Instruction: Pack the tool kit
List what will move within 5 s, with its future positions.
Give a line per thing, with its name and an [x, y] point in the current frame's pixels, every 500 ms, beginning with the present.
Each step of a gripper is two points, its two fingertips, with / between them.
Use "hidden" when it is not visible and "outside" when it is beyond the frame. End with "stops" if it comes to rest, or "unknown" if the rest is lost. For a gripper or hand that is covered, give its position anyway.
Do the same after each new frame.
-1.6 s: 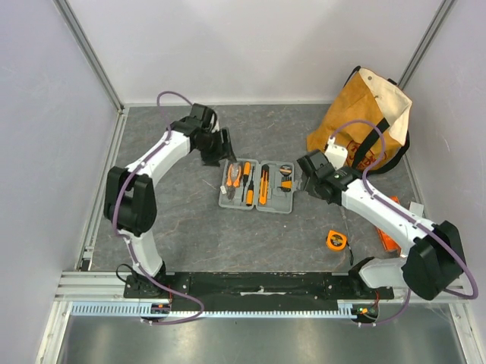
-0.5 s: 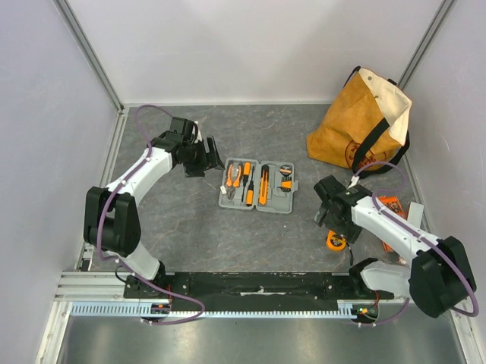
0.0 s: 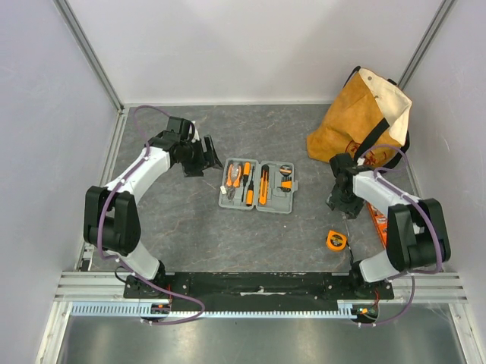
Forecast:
thin clear screwdriver: [345, 220] [336, 215] [328, 210] [301, 198] [277, 188] [273, 186] stops
robot's left gripper: [204, 173]/[222, 167] [203, 173]/[220, 166] [204, 173]/[221, 166] [205, 174]/[221, 167] [206, 174]/[222, 167] [208, 175]/[223, 168] [208, 175]/[223, 168] [210, 174]/[225, 167] [248, 161]/[251, 160] [277, 169]/[278, 169] [278, 179]/[278, 179]
robot's right gripper: [334, 209]/[348, 217] [332, 207]/[338, 210] [330, 203]/[331, 203] [305, 178]/[306, 178] [277, 176]/[278, 176] [274, 177]/[274, 177] [273, 174]/[275, 174] [273, 173]/[276, 173] [274, 184]/[274, 184] [271, 191]/[271, 191] [272, 193]/[272, 193]

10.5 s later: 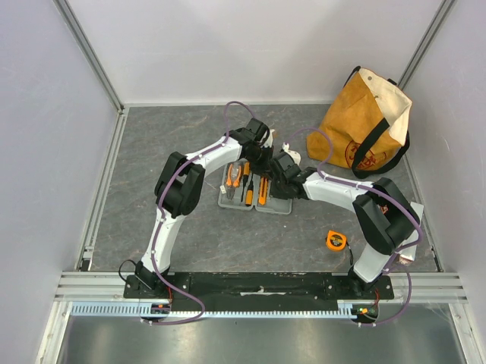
robot's left gripper: [273, 179]/[273, 179] [273, 179]/[273, 179] [272, 179]/[272, 179] [270, 177]/[272, 177] [267, 159]/[276, 159] [243, 161]/[257, 161] [241, 163]/[255, 162] [236, 161]/[250, 160] stops
robot's right gripper: [273, 194]/[273, 194] [272, 196]/[272, 196] [272, 195]/[272, 195] [272, 193]/[275, 194] [285, 182]/[307, 189] [324, 220]/[347, 234] [329, 227]/[347, 247] [329, 224]/[345, 244] [326, 214]/[345, 230] [315, 207]/[336, 220] [315, 208]/[335, 220]

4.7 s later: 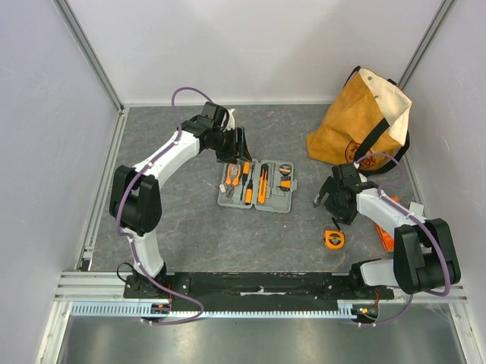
orange tape measure: [334, 240] [334, 240] [334, 240] [335, 241] [336, 242] [336, 242] [336, 242] [330, 238] [316, 229] [311, 226] [309, 225]
robot's left gripper: [238, 162]/[251, 160] [240, 163]/[252, 161] [244, 171]/[256, 169] stops
robot's right gripper: [315, 207]/[335, 220] [314, 208]/[336, 220] [314, 216]/[332, 225] [316, 221]/[339, 232] [321, 215]/[345, 226] [325, 224]/[349, 237] [322, 231]/[345, 245] [318, 232]/[340, 246] [298, 223]/[320, 233] [297, 220]/[321, 230] [301, 220]/[318, 225]

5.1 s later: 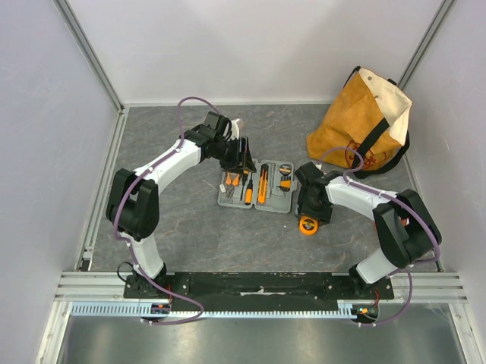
orange tape measure: [308, 224] [308, 224] [307, 223] [283, 196] [281, 197] [282, 202] stops
robot's left gripper: [244, 172]/[255, 171] [243, 173]/[255, 171] [243, 174]/[255, 172] [231, 175]/[243, 173] [221, 192]/[233, 189] [222, 194]/[233, 190] stops
robot's right gripper: [301, 220]/[318, 225] [299, 220]/[318, 224] [299, 217]/[316, 219] [274, 187]/[291, 188] [274, 191]/[291, 192] [274, 195]/[290, 196] [273, 197]/[296, 199] [275, 196]/[291, 196] [276, 198]/[290, 197] [278, 203]/[291, 203] [279, 204]/[289, 205]

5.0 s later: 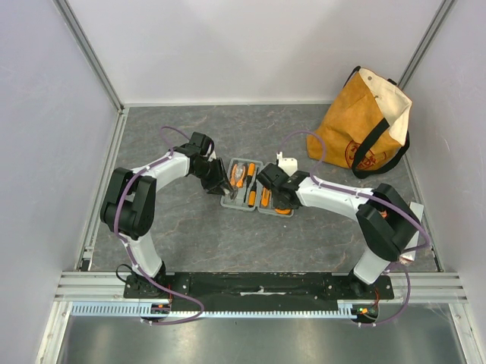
grey tool case: [260, 187] [260, 187] [260, 187] [260, 189] [260, 190] [262, 192] [258, 192] [255, 192] [255, 192] [248, 186] [241, 183]
orange tape measure: [283, 206] [283, 206] [283, 206] [282, 208] [281, 210] [284, 213] [280, 213] [277, 212] [277, 212] [269, 207] [260, 204]
thin clear screwdriver: hidden [276, 184] hidden hidden hidden [279, 189] [274, 189] [271, 189] [270, 188] [261, 185] [252, 182]
robot's left gripper: [225, 193]/[232, 190] [215, 159]/[232, 151] [189, 150]/[210, 141] [177, 159]/[197, 148] [167, 160]/[187, 147] [195, 182]/[210, 170] [217, 188]/[229, 177] [232, 197]/[238, 192] [233, 194]/[237, 192] [227, 187]/[232, 185] [219, 182]/[225, 180]
robot's right gripper: [279, 204]/[289, 205] [264, 170]/[285, 171] [238, 197]/[257, 189] [219, 202]/[231, 194] [219, 207]/[224, 203] [225, 209]/[225, 209] [223, 208]/[223, 208] [221, 211]/[221, 211] [221, 210]/[234, 199] [266, 184]/[276, 183] [286, 198]/[293, 199]

